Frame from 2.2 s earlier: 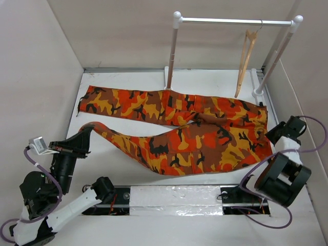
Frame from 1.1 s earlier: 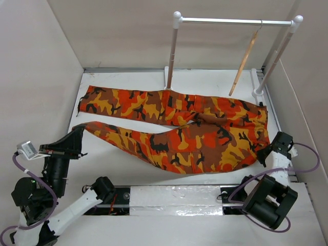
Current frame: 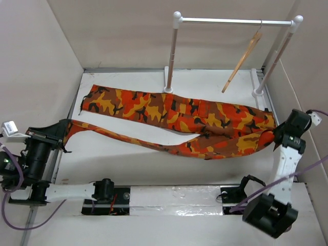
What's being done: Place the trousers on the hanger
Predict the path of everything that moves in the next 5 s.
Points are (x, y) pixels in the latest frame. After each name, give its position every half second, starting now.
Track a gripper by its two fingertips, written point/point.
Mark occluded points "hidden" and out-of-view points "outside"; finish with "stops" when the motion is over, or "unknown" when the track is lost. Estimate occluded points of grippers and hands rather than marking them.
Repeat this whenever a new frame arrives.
orange camouflage trousers: (189, 122) (184, 125) (180, 127) (179, 125) (179, 121) (179, 117) (179, 114) stops
robot's left gripper: (64, 120)/(65, 119) (106, 119)/(109, 119) (146, 122)/(148, 122) (107, 103)/(109, 102) (85, 91)/(87, 89) (76, 91)/(78, 89) (79, 88)/(80, 86) (81, 90)/(82, 89) (82, 85)/(89, 80) (93, 92)/(98, 88) (97, 117)/(103, 112)
robot's right gripper: (281, 132)/(281, 132) (271, 116)/(271, 116) (269, 117)/(269, 117) (267, 118)/(267, 118) (267, 118)/(267, 118) (270, 115)/(270, 115) (266, 99)/(266, 99) (264, 102)/(264, 102) (260, 98)/(263, 101) (258, 98)/(262, 101) (242, 126)/(250, 131)

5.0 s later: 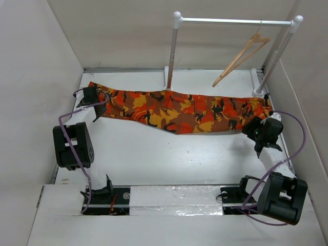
orange camouflage trousers: (179, 111) (179, 111) (180, 111) (189, 125) (182, 135) (180, 134) (177, 133) (169, 129) (165, 124) (181, 125) (174, 137)
robot's left gripper: (96, 117)/(102, 112) (103, 117)/(108, 112) (103, 113)/(104, 112) (95, 122)/(97, 121) (82, 127)/(90, 117) (139, 112)/(140, 111) (163, 145)/(164, 145) (174, 149)/(175, 149) (180, 152)/(181, 152) (200, 159)/(209, 161) (147, 125)/(151, 124)
robot's right gripper: (243, 126)/(249, 130) (248, 125)/(256, 133) (253, 126)/(253, 126) (260, 141)/(260, 141) (258, 139)/(270, 150) (259, 140)/(267, 153) (264, 128)/(264, 128) (218, 109)/(218, 109) (187, 81)/(187, 81) (206, 71)/(206, 71) (178, 82)/(178, 82)

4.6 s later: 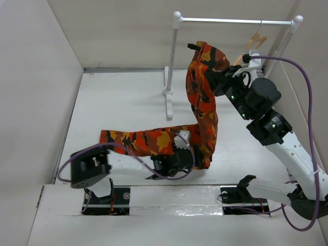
orange camouflage trousers: (186, 126) (171, 139) (148, 150) stops
wooden hanger: (244, 55) (244, 55) (244, 56) (244, 56) (244, 56) (243, 55) (245, 54) (248, 65) (235, 94) (218, 113) (212, 120)
robot's left gripper: (189, 152)/(203, 154) (130, 122)/(133, 121) (99, 120)/(102, 118) (137, 131)/(142, 130) (162, 136)/(164, 136) (162, 143)/(167, 144) (165, 145)/(170, 146) (170, 143)/(177, 145) (186, 125)/(196, 128) (206, 112)/(218, 115) (209, 109)/(221, 110)
robot's right gripper: (205, 71)/(205, 71) (157, 91)/(157, 91) (103, 156)/(114, 143) (158, 130)/(158, 130) (235, 66)/(256, 68) (228, 74)/(242, 75) (240, 73)/(241, 73) (254, 70)/(255, 70) (239, 102)/(240, 102) (222, 127)/(223, 127) (216, 131)/(218, 131)

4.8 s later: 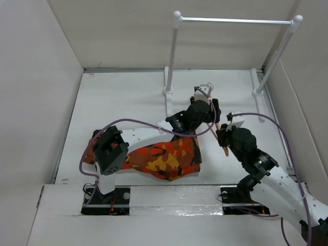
orange camouflage trousers: (148, 150) (148, 150) (148, 150) (148, 150) (148, 150) (148, 150) (148, 150) (155, 149) (167, 143) (182, 134) (183, 137)
wooden hanger: (215, 118) (209, 122) (203, 127) (203, 128) (205, 137) (196, 142) (193, 143) (190, 140) (181, 137) (169, 139) (175, 137)
robot's left gripper: (208, 110)/(220, 111) (210, 108)/(217, 109) (203, 118)/(206, 119) (200, 122)/(203, 122) (201, 130)/(203, 130) (187, 142)/(190, 141) (186, 143)/(188, 142) (186, 142)/(188, 142) (178, 136)/(180, 135) (163, 140)/(166, 139) (169, 137)/(172, 136)
robot's right gripper: (217, 130)/(218, 130) (216, 133)/(218, 132) (211, 136)/(223, 134) (217, 137)/(217, 137) (216, 135)/(217, 134) (201, 144)/(206, 141) (192, 148)/(199, 145) (194, 147)/(194, 147) (212, 138)/(212, 138) (226, 129)/(226, 129) (224, 135)/(227, 135)

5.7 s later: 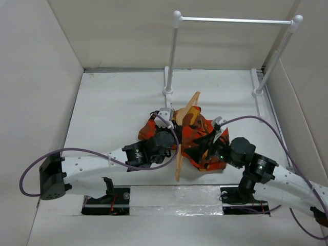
orange camouflage trousers: (190, 137) (194, 138) (192, 134) (193, 135) (206, 123) (240, 98) (232, 90) (230, 87) (233, 92) (235, 97) (235, 99)
wooden hanger: (183, 129) (184, 127) (187, 119) (194, 118) (212, 101) (246, 68) (240, 60) (239, 56) (241, 59) (242, 61) (243, 63)
robot's left gripper: (179, 125)/(182, 125) (180, 122)/(184, 123) (182, 120)/(185, 121) (185, 103)/(200, 105) (169, 95)/(181, 97) (159, 123)/(167, 125) (153, 132)/(160, 133) (154, 135)/(161, 136) (156, 136)/(163, 137) (149, 133)/(163, 135) (136, 130)/(150, 129)
robot's right gripper: (183, 149)/(191, 141) (170, 146)/(177, 142) (174, 141)/(176, 140) (179, 136)/(181, 135) (193, 121)/(195, 120) (227, 75)/(228, 76) (222, 64)/(222, 66) (229, 57)/(229, 59) (229, 60)/(229, 62) (238, 60)/(243, 66) (233, 100)/(247, 96)

